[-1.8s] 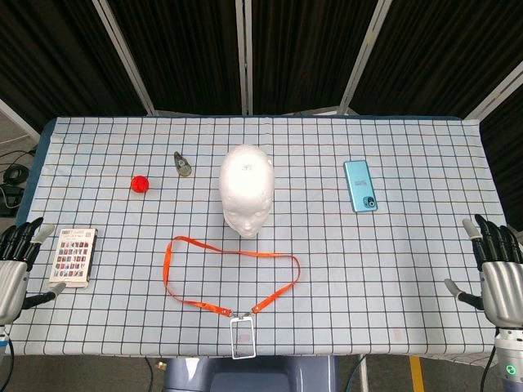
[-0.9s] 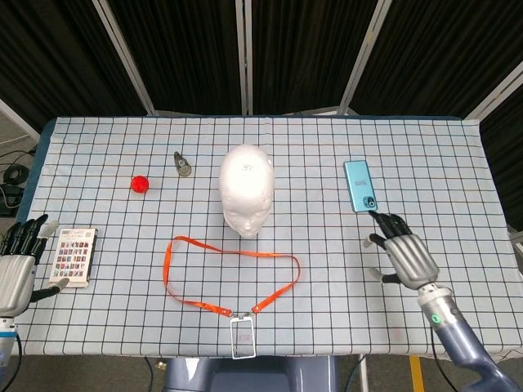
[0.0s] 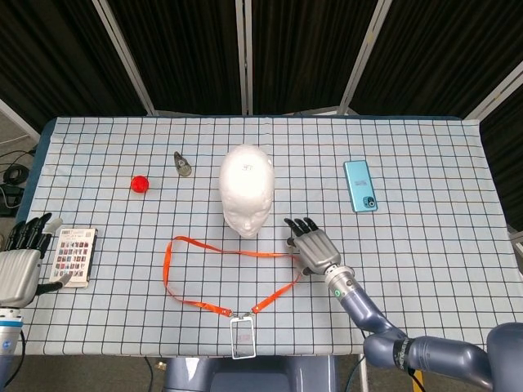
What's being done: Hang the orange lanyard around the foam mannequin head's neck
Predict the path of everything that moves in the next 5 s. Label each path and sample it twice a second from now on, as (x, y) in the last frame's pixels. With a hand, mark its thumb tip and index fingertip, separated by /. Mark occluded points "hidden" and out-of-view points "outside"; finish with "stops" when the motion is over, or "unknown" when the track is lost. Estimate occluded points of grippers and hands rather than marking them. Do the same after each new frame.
orange lanyard with badge holder: (230, 287) (230, 287) (230, 288) (233, 289) (234, 289) (235, 289) (235, 291) (236, 292) (245, 277) (248, 239) (250, 206)
left robot hand: (70, 275)/(61, 220) (71, 275)/(62, 220) (72, 275)/(65, 220) (105, 257)/(107, 214) (150, 248)/(157, 220) (186, 248)/(193, 233) (193, 249)/(197, 243) (190, 247)/(192, 244) (179, 236)/(181, 232) (176, 209)/(178, 205) (178, 172)/(181, 168)
right robot hand: (297, 263)/(291, 249) (293, 265)/(285, 248) (291, 261)/(288, 255) (300, 259)/(297, 255) (304, 260)/(301, 256) (306, 261)/(304, 256) (307, 261)/(306, 256) (307, 261)/(304, 256) (306, 251)/(303, 247) (301, 222)/(298, 217) (307, 178)/(306, 173)

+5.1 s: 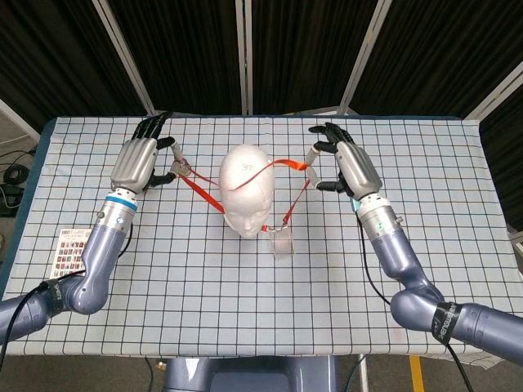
orange lanyard with badge holder: (251, 199) (252, 175) (254, 191) (254, 195) (254, 195) (254, 195) (254, 195) (254, 195) (256, 197) (261, 201) (262, 213)
left robot hand: (179, 164)/(181, 160) (179, 153)/(181, 148) (185, 167)/(184, 127) (177, 171)/(175, 119) (130, 204)/(126, 147) (89, 243)/(80, 185) (82, 249)/(73, 192) (83, 248)/(74, 191) (84, 249)/(76, 191) (85, 250)/(77, 192) (86, 251)/(79, 194)
right robot hand: (309, 169)/(308, 163) (318, 144)/(317, 138) (318, 153)/(327, 107) (334, 152)/(338, 104) (375, 176)/(363, 143) (352, 220)/(331, 197) (312, 233)/(292, 213) (302, 232)/(287, 220) (308, 237)/(294, 229) (310, 252)/(296, 248) (309, 275)/(293, 271)

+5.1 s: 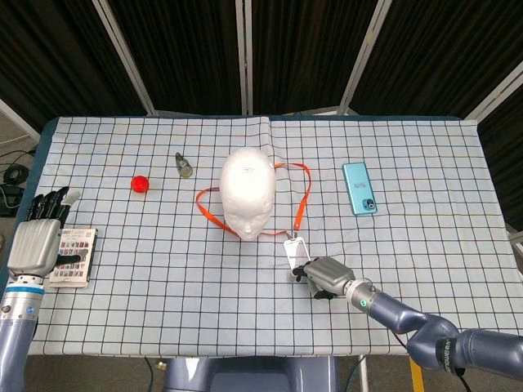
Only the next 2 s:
orange lanyard with badge holder: (262, 216) (262, 216) (262, 216) (263, 218) (264, 231)
right robot hand: (308, 280)/(293, 275) (310, 292)/(289, 288) (311, 275)/(291, 267) (312, 282)/(295, 276) (313, 298)/(295, 293)

